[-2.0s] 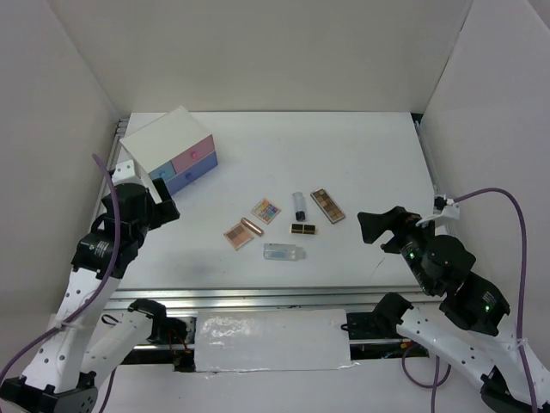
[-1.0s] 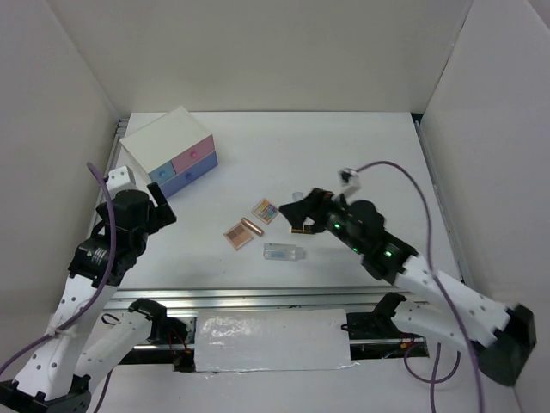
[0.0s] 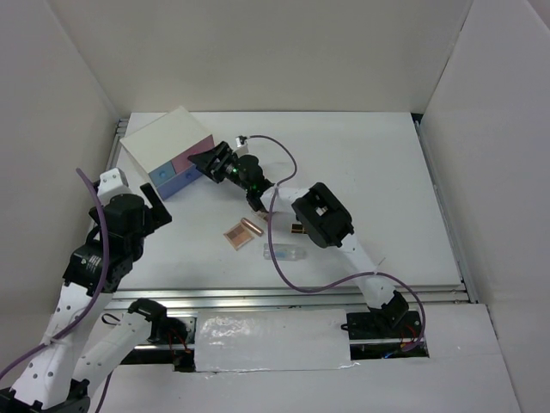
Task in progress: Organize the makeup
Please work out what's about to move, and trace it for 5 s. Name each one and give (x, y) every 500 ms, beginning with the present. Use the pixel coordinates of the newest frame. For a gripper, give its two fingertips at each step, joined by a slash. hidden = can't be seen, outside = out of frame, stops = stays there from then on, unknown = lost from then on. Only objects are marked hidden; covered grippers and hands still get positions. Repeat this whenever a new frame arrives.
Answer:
pink drawer: (192, 152) (192, 152) (192, 152) (195, 155) (201, 161) stops
robot's right gripper: (191, 156)/(199, 166) (194, 154)/(199, 161) (193, 152)/(197, 157) (197, 156)/(199, 158) (213, 168)/(215, 170) (219, 166)/(226, 176) (237, 173)/(250, 178) (278, 205)/(306, 210) (282, 221)/(307, 237) (272, 234)/(295, 252) (279, 243)/(289, 253)

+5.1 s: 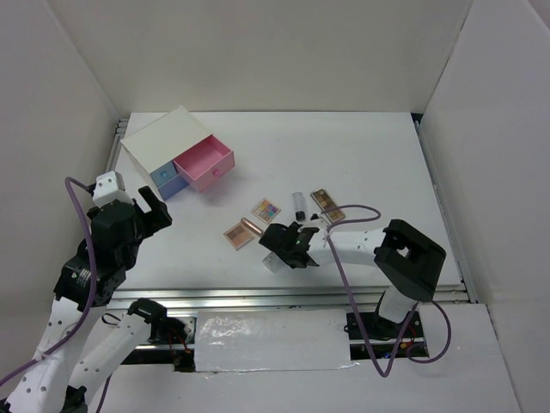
clear plastic bottle: (283, 255) (262, 239) (216, 147) (210, 147) (206, 155) (204, 161) (207, 164) stops
small clear bottle with black cap: (299, 206) (299, 206) (299, 206) (299, 206) (299, 206) (299, 206) (299, 206) (299, 206) (299, 206) (287, 193) (239, 163)
robot's right gripper: (280, 244)/(290, 254) (261, 232)/(273, 238) (210, 137)/(223, 145) (205, 150)/(217, 157) (198, 149)/(211, 157) (198, 137)/(222, 151) (282, 168)/(309, 172) (292, 202)/(312, 202) (295, 209)/(305, 210) (292, 193)/(303, 194) (224, 160)/(233, 165)

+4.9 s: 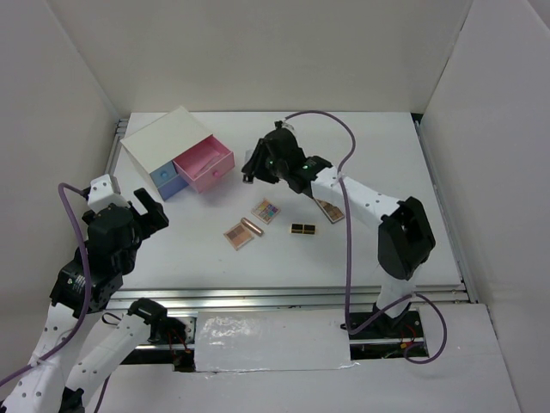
pink drawer: (204, 163) (204, 163) (204, 163) (203, 163) (199, 159) (196, 156) (193, 153) stops
small clear bottle with black cap: (249, 167) (206, 151) (196, 155) (189, 157) (188, 155) (187, 153) (187, 151) hidden hidden hidden hidden
robot's right gripper: (244, 169)/(254, 172) (199, 151)/(207, 158) (205, 151)/(218, 160) (220, 177)/(220, 177) (209, 166)/(209, 166) (200, 159)/(200, 159) (195, 153)/(195, 154) (192, 150)/(193, 152) (191, 151)/(193, 152) (186, 166)/(193, 173) (162, 166)/(169, 172)

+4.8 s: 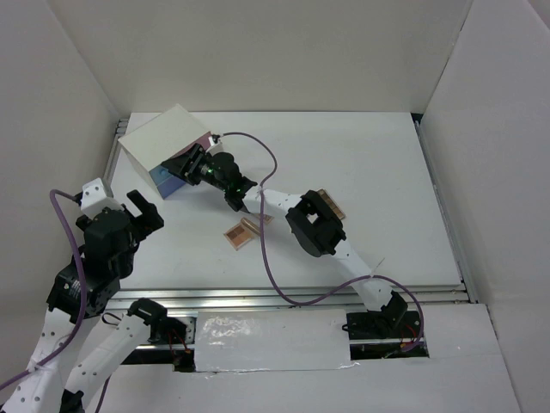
small light blue drawer: (162, 171) (162, 171) (162, 171) (162, 171) (162, 171) (164, 173) (167, 176) (174, 181) stops
robot's right gripper: (164, 163)/(171, 169) (162, 168)/(170, 175) (163, 171)/(170, 179) (162, 171)/(167, 176) (163, 173)/(165, 176) (166, 175)/(168, 178) (174, 182)/(176, 184) (186, 191)/(188, 194) (190, 193)/(200, 204) (222, 181)/(247, 188) (262, 228)/(278, 221)

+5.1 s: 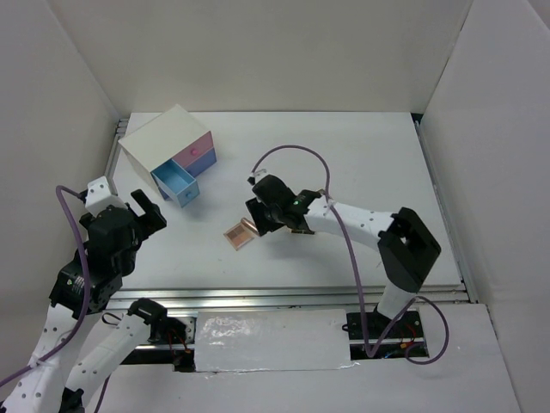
rose gold lipstick tube: (252, 226) (252, 226) (238, 213) (224, 200) (194, 176) (168, 165) (168, 167) (174, 188) stops
robot's right gripper: (258, 227)/(273, 220) (251, 229)/(261, 223) (254, 231)/(258, 229) (251, 223)/(255, 221) (197, 182)/(201, 180) (173, 175)/(177, 173) (172, 175)/(177, 172) (167, 177)/(191, 167) (264, 189)/(290, 172) (300, 230)/(316, 211) (300, 228)/(304, 222)

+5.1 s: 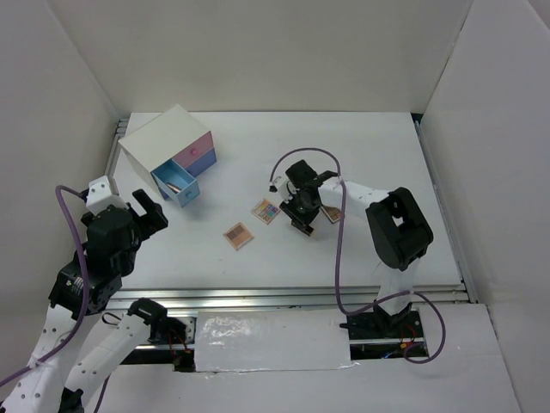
small light blue drawer: (176, 183) (176, 183) (176, 183) (176, 183) (176, 183) (175, 182) (174, 181) hidden hidden hidden (157, 171)
black and gold lipstick: (302, 227) (271, 216) (179, 170) (178, 181) (178, 181) hidden hidden hidden hidden hidden hidden
robot's left gripper: (127, 218)/(160, 204) (128, 218)/(160, 203) (125, 218)/(158, 203) (125, 218)/(158, 203) (175, 210)/(180, 209) (195, 200)/(196, 200) (188, 185)/(188, 185) (170, 178)/(171, 178) (166, 172)/(166, 172) (165, 171)/(166, 171) (188, 170)/(215, 178)
robot's right gripper: (299, 228)/(304, 222) (269, 217)/(274, 211) (175, 172)/(182, 168) (162, 177)/(187, 162) (263, 167)/(283, 165) (312, 194)/(334, 188) (308, 208)/(329, 199) (307, 210)/(328, 200) (306, 211)/(327, 200) (307, 211)/(328, 201) (312, 211)/(334, 201)

